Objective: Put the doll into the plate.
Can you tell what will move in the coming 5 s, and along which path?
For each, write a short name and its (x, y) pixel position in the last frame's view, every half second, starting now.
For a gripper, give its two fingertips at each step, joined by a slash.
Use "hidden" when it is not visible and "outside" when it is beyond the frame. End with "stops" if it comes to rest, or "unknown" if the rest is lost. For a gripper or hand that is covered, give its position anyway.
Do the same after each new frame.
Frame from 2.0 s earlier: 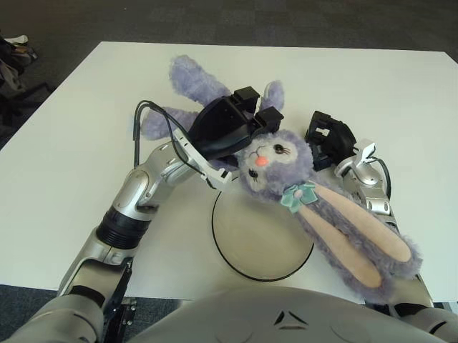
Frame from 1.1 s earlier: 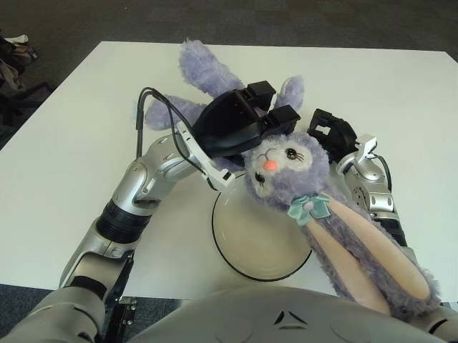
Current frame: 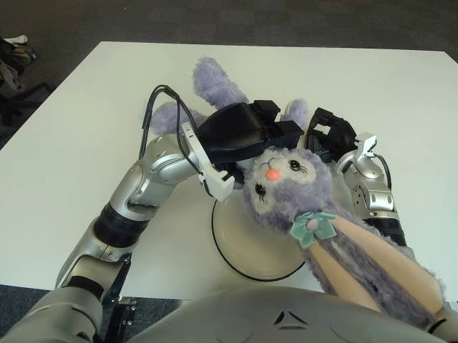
purple plush rabbit doll: (282, 177) (283, 182) (285, 183) (286, 187) (278, 200) stops
left gripper: (245, 185)/(296, 148) (246, 189)/(298, 152) (248, 192)/(300, 153) (249, 201)/(303, 154) (247, 210)/(312, 155) (245, 208)/(316, 152) (246, 203)/(320, 146) (248, 198)/(320, 137) (249, 179)/(305, 112) (257, 152)/(305, 81) (258, 128)/(302, 71)

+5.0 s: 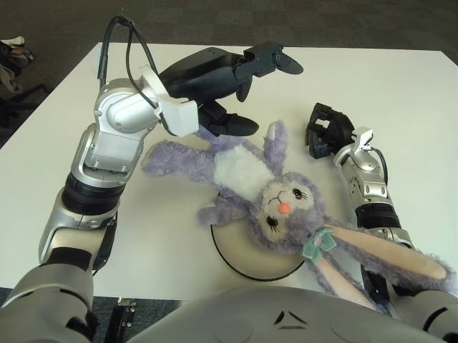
purple plush rabbit doll: (276, 201) (276, 200) (276, 200) (276, 200) (276, 200) (276, 200) (277, 199) (279, 197) (281, 195) (282, 193) (279, 197)
left gripper: (258, 128)/(302, 71) (258, 119)/(293, 81) (258, 119)/(293, 81) (258, 118)/(293, 81) (258, 118)/(293, 81) (258, 118)/(293, 81) (260, 110)/(289, 75) (262, 101)/(284, 66) (264, 91)/(279, 58) (264, 86)/(275, 51) (266, 68)/(274, 27)

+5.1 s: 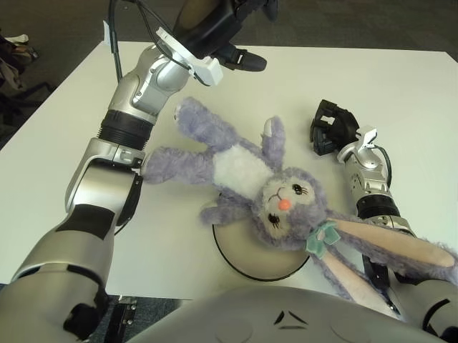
left gripper: (267, 64)/(273, 21) (254, 60)/(251, 11) (240, 56)/(229, 1) (229, 59)/(221, 9) (217, 62)/(212, 16) (206, 76)/(206, 34) (198, 98)/(200, 60) (192, 119)/(197, 83) (202, 134)/(201, 97) (206, 141)/(203, 107) (205, 144)/(201, 109)
right gripper: (316, 128)/(311, 138) (316, 128)/(312, 138) (316, 128)/(312, 138) (318, 127)/(317, 132) (320, 126)/(321, 127) (324, 122)/(326, 120) (328, 117)/(330, 114) (330, 114)/(334, 109) (328, 116)/(332, 110) (327, 118)/(331, 112) (326, 122)/(329, 116)

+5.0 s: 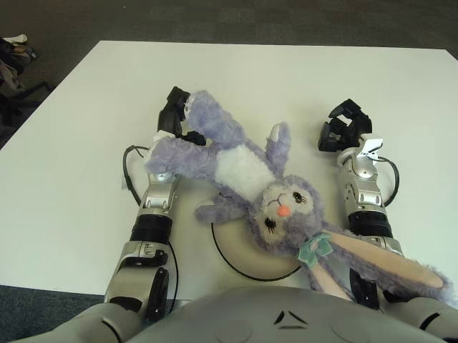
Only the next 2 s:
left gripper: (205, 144)/(201, 109) (205, 146)/(200, 114) (204, 146)/(199, 118) stops

